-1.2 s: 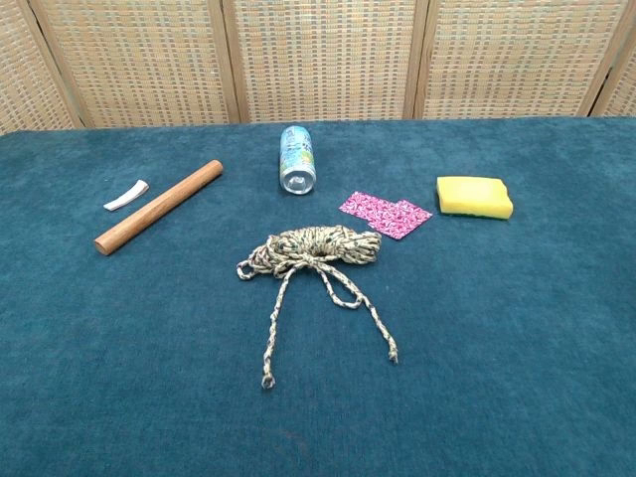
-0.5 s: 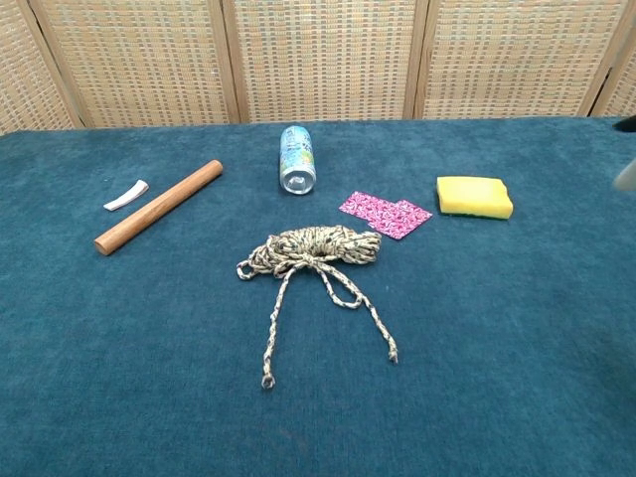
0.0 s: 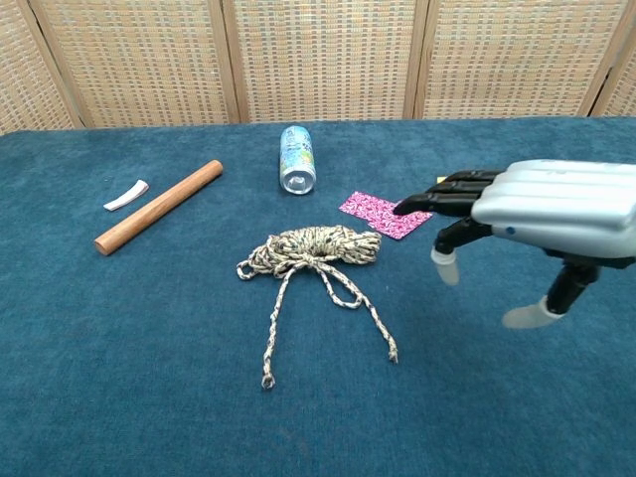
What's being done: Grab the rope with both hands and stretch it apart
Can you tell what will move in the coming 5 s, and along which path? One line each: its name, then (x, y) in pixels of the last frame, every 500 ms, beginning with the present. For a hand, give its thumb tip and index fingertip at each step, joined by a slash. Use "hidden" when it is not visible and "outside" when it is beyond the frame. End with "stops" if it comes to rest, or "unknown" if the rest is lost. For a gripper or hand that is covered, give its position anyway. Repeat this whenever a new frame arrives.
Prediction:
left robot hand: outside outside outside outside outside outside outside outside (204, 335)/(248, 288) (254, 358)/(285, 332) (262, 367)/(288, 349)
right robot hand: (507, 320)/(451, 281) (430, 346)/(396, 327) (406, 360)/(376, 342) (398, 359)/(375, 347) (399, 352)/(386, 344) (406, 341)/(400, 336) (397, 318)/(391, 312) (405, 296)/(399, 290) (417, 275)/(411, 269) (421, 274)/(415, 267) (428, 277)/(422, 271)

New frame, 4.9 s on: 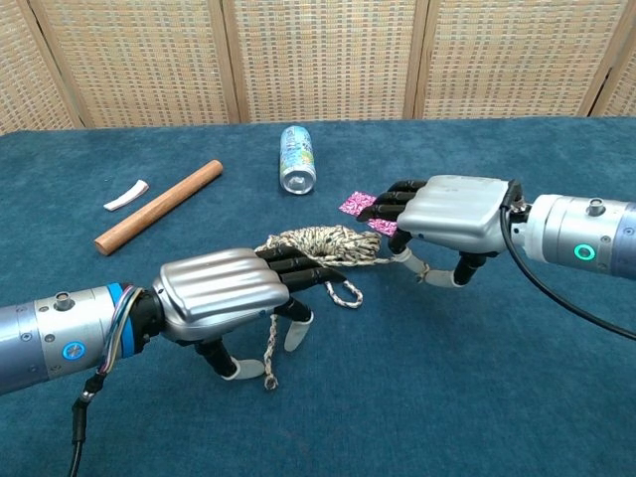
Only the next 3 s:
left robot hand: (261, 368)/(289, 348) (263, 366)/(284, 352) (263, 367)/(279, 358) (261, 361)/(271, 355) (208, 321)/(217, 315) (102, 258)/(110, 252) (48, 244)/(55, 238)
right robot hand: (427, 276)/(421, 270) (428, 277)/(422, 271) (430, 279)/(425, 273) (433, 280)/(428, 274) (459, 267)/(453, 260) (521, 245)/(515, 238) (573, 245)/(567, 239)

